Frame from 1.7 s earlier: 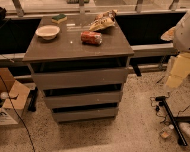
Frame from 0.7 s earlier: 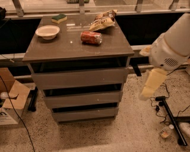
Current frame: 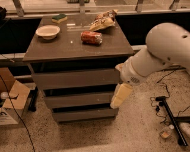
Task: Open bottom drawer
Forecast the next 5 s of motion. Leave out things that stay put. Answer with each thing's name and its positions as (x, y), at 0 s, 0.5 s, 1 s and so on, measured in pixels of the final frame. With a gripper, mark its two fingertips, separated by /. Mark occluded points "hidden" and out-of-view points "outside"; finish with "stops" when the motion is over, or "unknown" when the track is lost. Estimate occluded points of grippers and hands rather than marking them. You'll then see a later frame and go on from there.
robot gripper with yellow fingers: (113, 107)/(115, 67) (111, 107)/(115, 69) (104, 110)/(110, 74) (102, 116)/(109, 83) (102, 120)/(108, 91) (101, 124)/(107, 95) (98, 127)/(104, 101) (96, 130)/(102, 106) (98, 131)/(104, 110) (99, 129)/(105, 111) (96, 126)/(103, 110)

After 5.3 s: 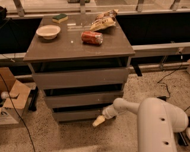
grey drawer: (85, 113) (85, 113) (85, 114) (85, 115) (85, 116) (85, 116) (85, 116) (85, 116) (85, 118) (85, 120) (85, 122)
robot gripper with yellow fingers: (94, 125)/(100, 110) (94, 122)/(101, 108) (95, 120)/(102, 109) (96, 120)/(102, 110) (98, 119)/(102, 111) (97, 119)/(102, 111) (97, 118)/(102, 111) (96, 123)/(101, 113) (99, 123)/(103, 115) (101, 127)/(104, 119) (101, 131)/(104, 123)

